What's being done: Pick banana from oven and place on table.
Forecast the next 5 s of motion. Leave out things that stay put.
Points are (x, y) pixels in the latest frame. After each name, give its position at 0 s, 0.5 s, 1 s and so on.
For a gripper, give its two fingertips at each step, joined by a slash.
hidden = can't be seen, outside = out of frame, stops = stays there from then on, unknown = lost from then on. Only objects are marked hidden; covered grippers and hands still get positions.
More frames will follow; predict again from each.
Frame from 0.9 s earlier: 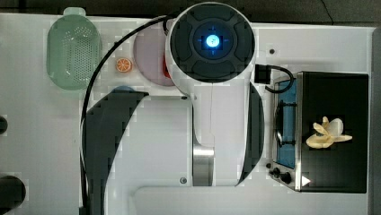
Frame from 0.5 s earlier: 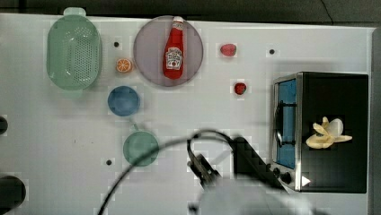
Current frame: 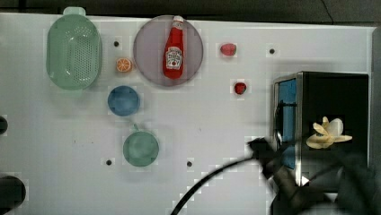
peeled toy banana: (328, 134) (328, 134) (328, 134) hidden hidden hidden (330, 144) (251, 127) (224, 126) (216, 129) (208, 132)
gripper: (287, 192)/(263, 146) (310, 147)/(293, 113) (343, 157)/(327, 128) (352, 155)/(337, 128) (333, 142)/(324, 129) (335, 135)/(328, 126) (363, 146)/(354, 134) (275, 136)/(264, 123) (198, 124)/(190, 114) (202, 136)/(196, 128) (211, 137)/(202, 124)

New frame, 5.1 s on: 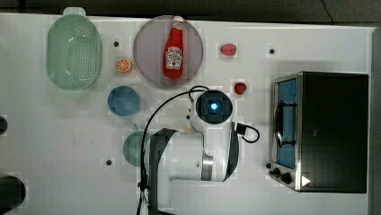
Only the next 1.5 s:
peeled toy banana: (206, 133) hidden hidden (215, 143)
gripper: (210, 141)/(200, 124) (213, 138)/(197, 113) (225, 148)/(199, 107) (243, 163)/(213, 115)

